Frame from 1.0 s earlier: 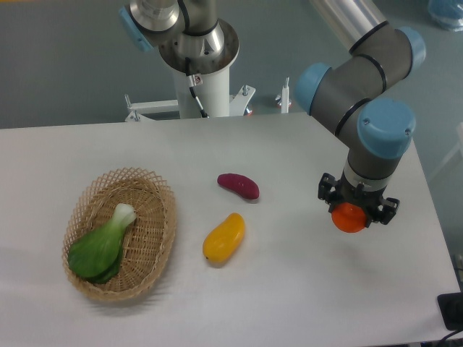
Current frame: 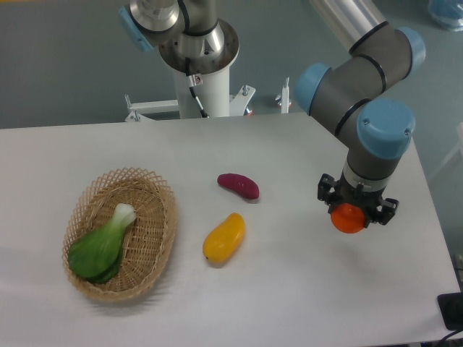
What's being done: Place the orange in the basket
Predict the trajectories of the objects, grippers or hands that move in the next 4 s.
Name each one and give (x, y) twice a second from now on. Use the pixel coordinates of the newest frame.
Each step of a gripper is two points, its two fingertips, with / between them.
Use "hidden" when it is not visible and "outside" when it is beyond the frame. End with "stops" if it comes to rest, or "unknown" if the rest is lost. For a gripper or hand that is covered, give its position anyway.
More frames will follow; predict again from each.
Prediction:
orange: (348, 218) (326, 221) (272, 231) (212, 244) (152, 258) (125, 267) (135, 267) stops
gripper: (365, 223)/(333, 210) (354, 224)/(322, 212) (289, 235)/(259, 222) (226, 249)/(197, 236) (168, 265)/(140, 250) (135, 269)/(107, 251) (126, 266)/(93, 245) (208, 257)/(168, 244) (313, 241)/(270, 229)

